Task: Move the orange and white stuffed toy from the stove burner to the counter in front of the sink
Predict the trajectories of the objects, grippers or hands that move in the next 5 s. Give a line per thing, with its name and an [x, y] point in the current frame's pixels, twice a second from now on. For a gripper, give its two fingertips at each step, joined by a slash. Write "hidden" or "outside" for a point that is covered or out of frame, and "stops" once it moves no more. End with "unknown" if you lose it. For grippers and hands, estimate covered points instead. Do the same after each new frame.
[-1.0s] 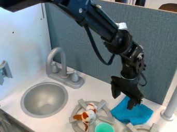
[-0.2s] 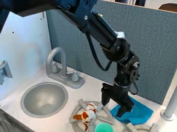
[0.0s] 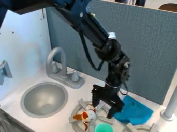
orange and white stuffed toy: [88, 114] [88, 114] [88, 114] [88, 115] [89, 116] [84, 114] [72, 110] [62, 113] [62, 114] [59, 119] [62, 117]
black robot gripper: [95, 106]/[109, 118] [79, 106]/[94, 116] [75, 108]/[90, 117] [79, 112]/[94, 120] [83, 116]/[95, 123] [79, 115]/[90, 120] [67, 110]/[78, 115] [57, 114]/[68, 119] [57, 115]/[68, 119] [53, 121]/[66, 124] [57, 114]/[72, 117]

